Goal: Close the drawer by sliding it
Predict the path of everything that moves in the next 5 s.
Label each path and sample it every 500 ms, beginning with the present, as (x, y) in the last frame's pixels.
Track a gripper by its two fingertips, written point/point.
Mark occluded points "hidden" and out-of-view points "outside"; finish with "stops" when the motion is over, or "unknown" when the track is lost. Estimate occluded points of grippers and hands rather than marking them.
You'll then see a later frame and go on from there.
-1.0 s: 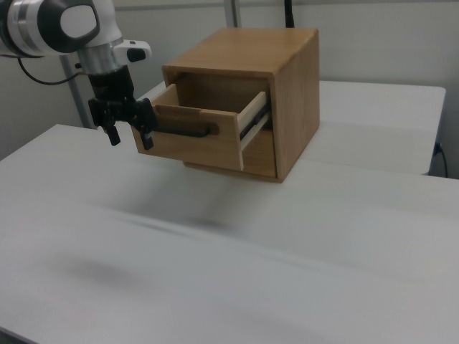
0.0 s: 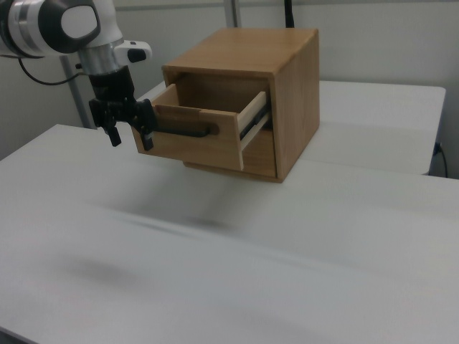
wooden drawer with black handle: (202, 123) (202, 123) (202, 123) (202, 123) (204, 120) (211, 112) (215, 106) (218, 103) (220, 101) stops
gripper: (149, 148)/(119, 145) (141, 156)/(133, 154) (144, 159)/(143, 159) (161, 149)/(159, 149) (181, 140)/(179, 140) (199, 121)/(198, 121) (213, 108)/(212, 108) (218, 102)/(217, 102) (216, 107)/(215, 107) (187, 134)/(186, 134) (147, 144)/(146, 143)

